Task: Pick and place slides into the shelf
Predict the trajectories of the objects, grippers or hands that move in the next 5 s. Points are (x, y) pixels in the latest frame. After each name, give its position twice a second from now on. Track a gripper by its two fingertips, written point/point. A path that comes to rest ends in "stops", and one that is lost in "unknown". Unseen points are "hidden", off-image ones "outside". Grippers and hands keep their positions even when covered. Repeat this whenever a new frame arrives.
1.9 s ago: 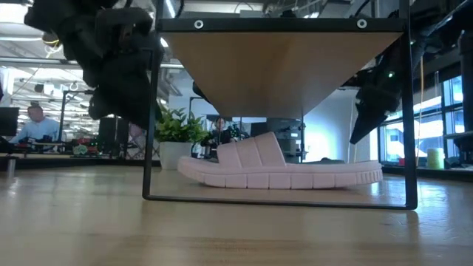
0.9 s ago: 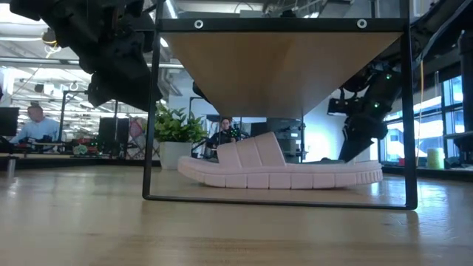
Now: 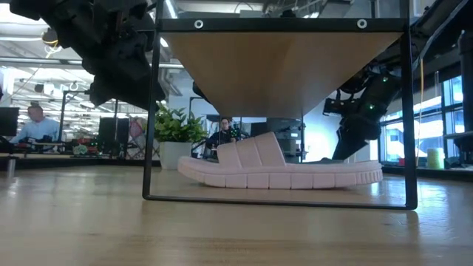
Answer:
robot's left gripper: (159, 110)/(163, 100) (114, 78)/(99, 57) (53, 33)/(41, 15) outside outside outside outside outside outside outside outside
robot's right gripper: (334, 166)/(333, 165) (346, 147)/(347, 151) (353, 131)/(353, 137) (353, 128)/(352, 134) (346, 124)/(346, 130) (346, 124)/(346, 130) (346, 124)/(346, 130) stops

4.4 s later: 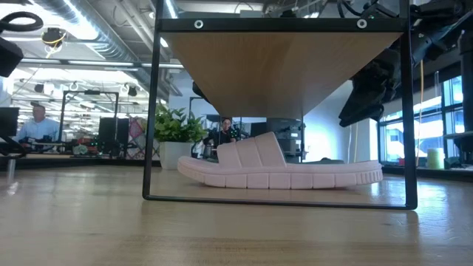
pink slide sandal: hidden hidden hidden (38, 145) (50, 153) (61, 161) stops
robot's left gripper: outside outside outside (18, 142)/(19, 143) (33, 142)/(43, 145) (29, 140)/(56, 147) outside/(31, 148) (1, 141)/(34, 151) (12, 125)/(45, 134) (32, 109)/(63, 115) outside

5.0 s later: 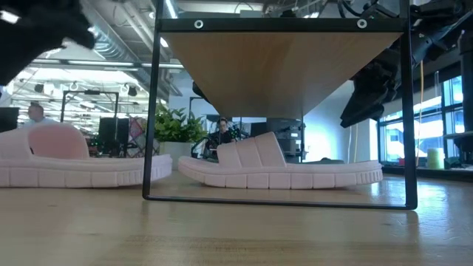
pink slide sandal: (59, 163) (59, 163) (59, 163) (59, 163) (55, 163) (50, 164) (50, 164) (50, 164) (50, 164) (61, 160) (85, 157)
robot's left gripper: outside (37, 123)/(65, 128) (92, 159)/(117, 158) (92, 164)/(117, 163) (93, 166)/(118, 164) (97, 166)/(122, 162) (85, 155)/(107, 154) outside outside outside outside
robot's right gripper: (344, 121)/(343, 128) (334, 113)/(334, 120) (331, 111)/(332, 118) (331, 111)/(332, 118) (331, 111)/(332, 118) (331, 111)/(332, 118) (331, 111)/(332, 118) (331, 111)/(331, 118) (326, 109)/(327, 116) stops

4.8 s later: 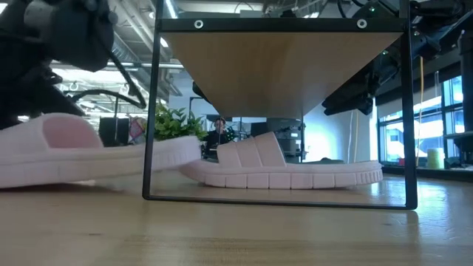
pink slide sandal: (278, 166) (281, 166) (284, 166) (285, 166) (285, 166) (285, 166) (286, 166) (287, 166) stops
pink slide sandal: (77, 155) (98, 159) (120, 163) (129, 164) (129, 164) (133, 164) (157, 166) (181, 168) (201, 169) stops
wooden shelf with black metal frame: (273, 96) (277, 96) (281, 95) (282, 95) (282, 95) (284, 95) (294, 95) (304, 95) (312, 95) (310, 95) (298, 95)
robot's left gripper: outside outside (36, 149)/(27, 148) (13, 128)/outside outside outside (21, 168)/(7, 167) (52, 166)/(46, 155) (69, 164)/(67, 151) (66, 164)/(64, 152) (59, 164)/(56, 151)
robot's right gripper: (325, 108)/(326, 115) (325, 108)/(326, 115) (325, 108)/(326, 115) (393, 138)/(392, 146) (396, 151)/(390, 159) (386, 178)/(381, 183) (384, 175)/(378, 181) (385, 175)/(379, 181) (386, 175)/(380, 181) (471, 165)/(456, 180) outside/(454, 141)

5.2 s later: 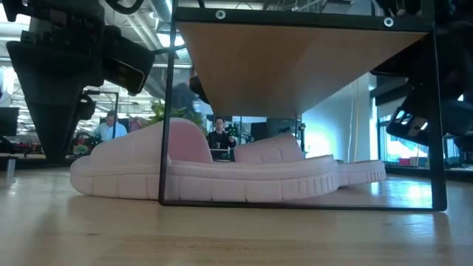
pink slide sandal: (290, 166) (290, 166) (290, 166) (294, 166) (299, 167) (304, 167) (311, 167) (318, 168) stops
pink slide sandal: (198, 169) (198, 169) (198, 169) (209, 170) (226, 172) (244, 173) (264, 175) (284, 178) (288, 179) stops
wooden shelf with black metal frame: (291, 95) (291, 95) (291, 95) (291, 94) (292, 94) (292, 94) (295, 94) (300, 93) stops
robot's left gripper: (58, 164)/(54, 152) (32, 163)/(27, 146) (66, 145)/(63, 115) (68, 118)/(62, 113) (82, 158)/(57, 164) (102, 167)/(82, 172) (122, 165)/(109, 166) (104, 166)/(87, 167) (46, 40)/outside outside outside
robot's right gripper: outside/(460, 141) (471, 119)/(448, 143) (464, 112)/(441, 137) (461, 113)/(439, 137) (453, 113)/(432, 137) (452, 113)/(432, 137) (438, 117)/(420, 138) (431, 107)/(414, 130) (429, 104)/(412, 128) (400, 110)/(389, 131) (383, 114)/(377, 134)

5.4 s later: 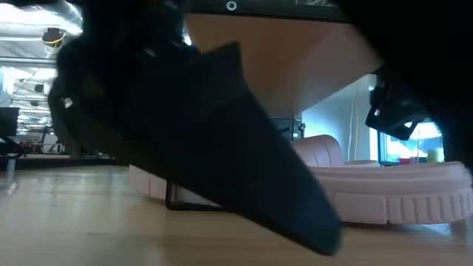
pink slide sandal: (288, 179) (288, 179) (267, 173) (256, 170) stops
wooden shelf with black metal frame: (301, 93) (301, 93) (290, 99) (285, 100) stops
robot's left gripper: (331, 232)/outside (264, 185)/(330, 176) (256, 177)/(304, 172) (261, 167)/(307, 155) (264, 162)/(313, 145) (138, 128)/(191, 105) outside outside outside (51, 171)/(42, 176) (112, 170)/(95, 171)
robot's right gripper: (392, 112)/(382, 132) (385, 112)/(375, 131) (379, 112)/(370, 131) (382, 105)/(372, 125) (386, 104)/(375, 124) (389, 104)/(379, 125) (405, 130)/(402, 139) (427, 132)/(422, 134) (414, 145)/(411, 146) (418, 152)/(412, 152) (408, 166)/(403, 163)

